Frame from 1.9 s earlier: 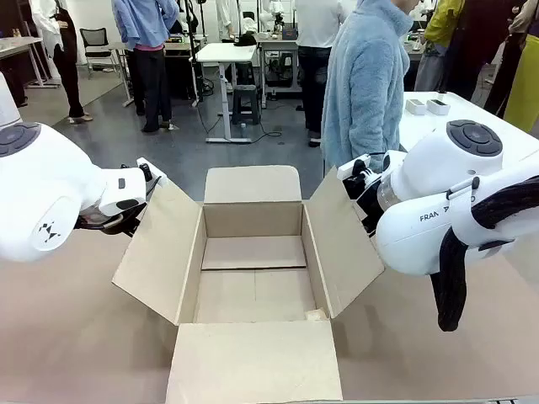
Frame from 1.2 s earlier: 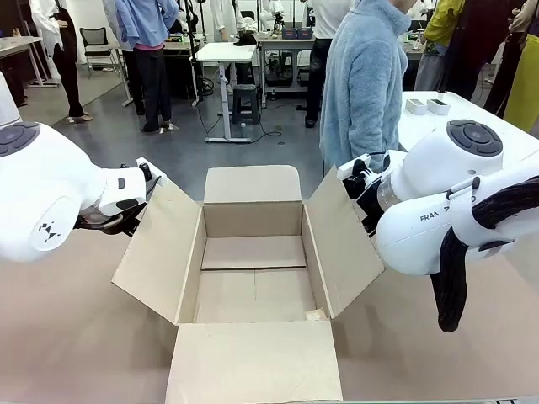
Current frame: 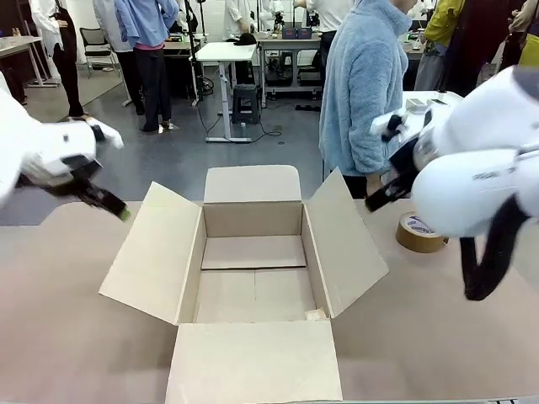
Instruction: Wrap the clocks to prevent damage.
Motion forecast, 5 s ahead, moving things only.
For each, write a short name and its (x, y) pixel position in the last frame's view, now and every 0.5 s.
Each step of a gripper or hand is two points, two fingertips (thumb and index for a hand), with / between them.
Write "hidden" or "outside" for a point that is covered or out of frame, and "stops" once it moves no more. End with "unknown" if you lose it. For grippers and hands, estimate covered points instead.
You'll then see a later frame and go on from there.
small white digital clock: (438, 107) hidden hidden hidden hidden hidden (472, 107) (478, 126) (474, 130) stops
hand on the right: outside outside outside outside outside (451, 94)/(461, 93) (467, 105)/(479, 103) (464, 127)/(486, 121) (461, 131)/(483, 123) (427, 104)/(441, 99) (409, 105)/(424, 102)
robot's left gripper: (122, 210)/(92, 195) (103, 134)/(73, 111) (107, 132)/(78, 108) (111, 131)/(85, 109) (115, 100)/(109, 87) (95, 117)/(96, 108) (100, 117)/(99, 106) (102, 119)/(101, 112) (93, 114)/(92, 107) (94, 113)/(94, 112) (93, 113)/(93, 113)
robot's right gripper: (404, 183)/(371, 201) (402, 127)/(361, 158) (397, 126)/(356, 156) (388, 116)/(353, 143) (378, 116)/(359, 129) (409, 112)/(394, 120) (410, 118)/(396, 128) (408, 122)/(398, 129) (403, 121)/(399, 125) (405, 126)/(404, 126) (403, 128)/(403, 128)

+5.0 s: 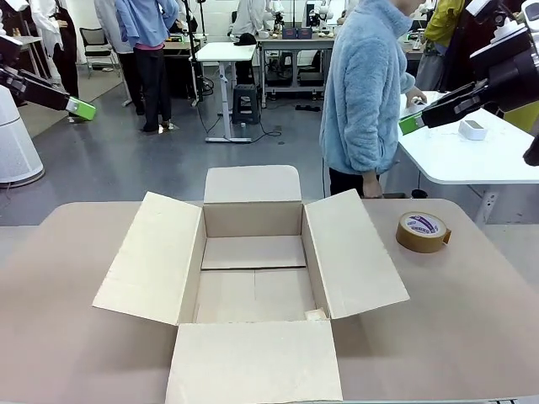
small white digital clock: (472, 130) hidden hidden hidden hidden hidden hidden (472, 130) (470, 130) (459, 130) (457, 131)
small white digital clock: (415, 107) hidden hidden hidden hidden hidden hidden (455, 129) (452, 129) (443, 129) hidden
hand on the left: (382, 194)/(376, 201) (381, 194)/(375, 201) (380, 194)/(374, 201) (378, 194)/(373, 201) outside outside outside outside outside outside (484, 115)/(489, 119)
hand on the right: (409, 105)/(424, 102) outside outside outside outside outside outside outside outside (402, 92)/(408, 87) (426, 93)/(433, 90)
robot's left gripper: (93, 113)/(93, 113) (114, 128)/(114, 128) (136, 198)/(136, 197) (129, 204)/(129, 204) (130, 211)/(130, 211) (144, 230)/(144, 229) (138, 256)/(138, 256) (144, 272)/(144, 272) (148, 280)/(147, 280) stops
robot's right gripper: (403, 128)/(403, 128) (386, 183)/(386, 183) (376, 216)/(376, 216) (375, 225)/(375, 225) (372, 227)/(371, 227) (362, 249)/(362, 249) (364, 260)/(364, 260) (362, 269)/(362, 269) stops

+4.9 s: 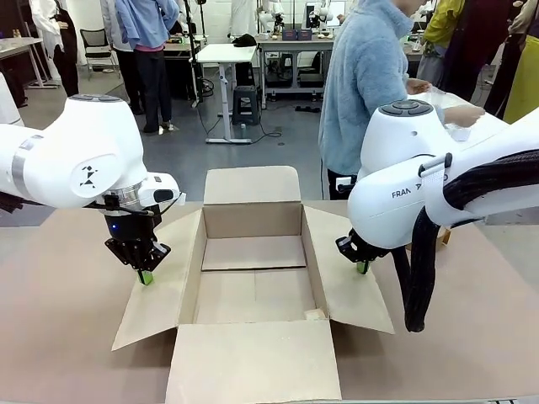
bubble wrap sheet: (461, 126) (465, 136) (465, 138) (467, 140) (469, 140) (470, 139) (471, 131) (457, 128) stops
hand on the left: (480, 110)/(485, 114) (499, 133)/(504, 139) (492, 140)/(497, 146) (507, 134)/(514, 140) (513, 131)/(519, 137) (518, 126)/(525, 132) (517, 110)/(523, 115) (489, 117)/(493, 124) (467, 141)/(475, 146) (476, 140)/(482, 146) (473, 138)/(479, 145)
hand on the right: (424, 91)/(431, 87) (435, 104)/(440, 105) (437, 107)/(443, 109) (451, 99)/(458, 99) outside outside (460, 92)/(467, 89) (434, 98)/(440, 97) outside (429, 104)/(436, 105) (438, 114)/(447, 116)

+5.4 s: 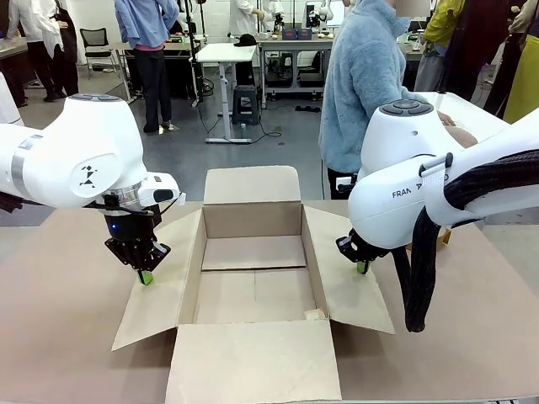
bubble wrap sheet: (455, 130) (461, 124) (455, 125) (450, 126) (447, 127) (447, 127) (447, 127) (447, 124) (447, 124) (445, 128) (442, 130)
hand on the left: (472, 137)/(478, 145) (478, 104)/(484, 108) (467, 107)/(472, 111) (455, 110)/(459, 114) (446, 113)/(449, 117) (445, 113)/(447, 118) (444, 113)/(447, 117) (448, 116)/(456, 119) (448, 118)/(457, 121) (449, 118)/(458, 121) (453, 127)/(462, 129)
hand on the right: (446, 122)/(455, 125) outside outside outside outside outside (425, 105)/(433, 106) (431, 102)/(440, 101) (441, 106)/(451, 106) (447, 112)/(459, 115) (454, 121)/(465, 124)

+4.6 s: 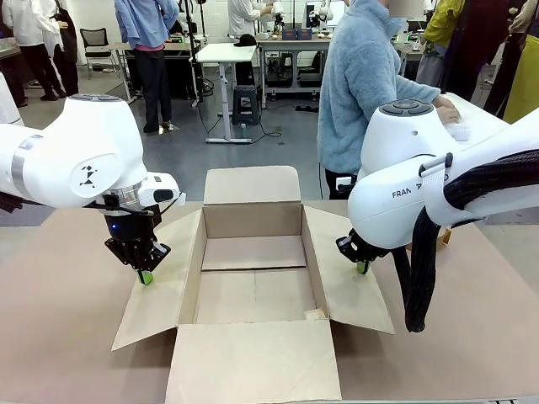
hand on the left: (450, 118)/(459, 120) (454, 129)/(463, 131) (449, 129)/(459, 130) (448, 129)/(457, 130) (448, 130)/(457, 130) (448, 130)/(457, 130) (448, 130)/(457, 130) (448, 130)/(458, 130) (449, 130)/(459, 130) (448, 131)/(458, 132) outside
hand on the right: (448, 113)/(460, 117) (456, 123)/(467, 126) (444, 123)/(453, 123) (441, 124)/(448, 124) (440, 125)/(447, 125) (440, 125)/(447, 125) (440, 125)/(447, 125) (440, 125)/(448, 125) (440, 125)/(448, 125) (441, 124)/(449, 124) outside

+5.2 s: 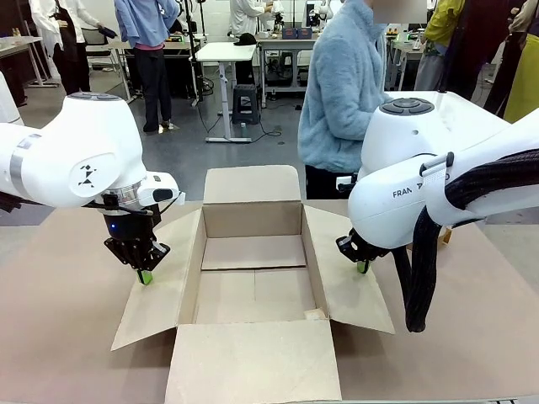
bubble wrap sheet: hidden hidden (302, 146) (275, 138) (260, 146) (249, 259) (250, 269) stops
hand on the left: outside outside (290, 128)/(284, 136) (269, 120)/(256, 130) (251, 123)/(239, 133) (242, 234)/(227, 251) (235, 214)/(228, 229) (198, 195)/(198, 202) (199, 200)/(196, 207) (199, 200)/(196, 207) outside
hand on the right: outside outside (310, 127)/(320, 136) (296, 123)/(303, 133) (284, 125)/(296, 137) (263, 226)/(286, 255) (273, 192)/(286, 213) (309, 195)/(315, 203) (312, 199)/(316, 206) (313, 200)/(317, 206) (320, 201)/(324, 208)
robot's left gripper: (148, 280)/(147, 280) (148, 280)/(147, 280) (148, 280)/(147, 280) (148, 280)/(147, 280) (148, 280)/(147, 280) (148, 280)/(147, 280) (148, 280)/(147, 280) (148, 280)/(147, 280) (117, 252)/(117, 252) (72, 245)/(72, 245) (68, 245)/(67, 245)
robot's right gripper: (361, 268)/(361, 268) (361, 268)/(361, 268) (361, 268)/(361, 268) (361, 268)/(361, 268) (361, 268)/(361, 268) (361, 268)/(361, 268) (361, 268)/(361, 268) (361, 268)/(361, 268) (397, 232)/(397, 233) (435, 218)/(435, 218) (438, 228)/(438, 228)

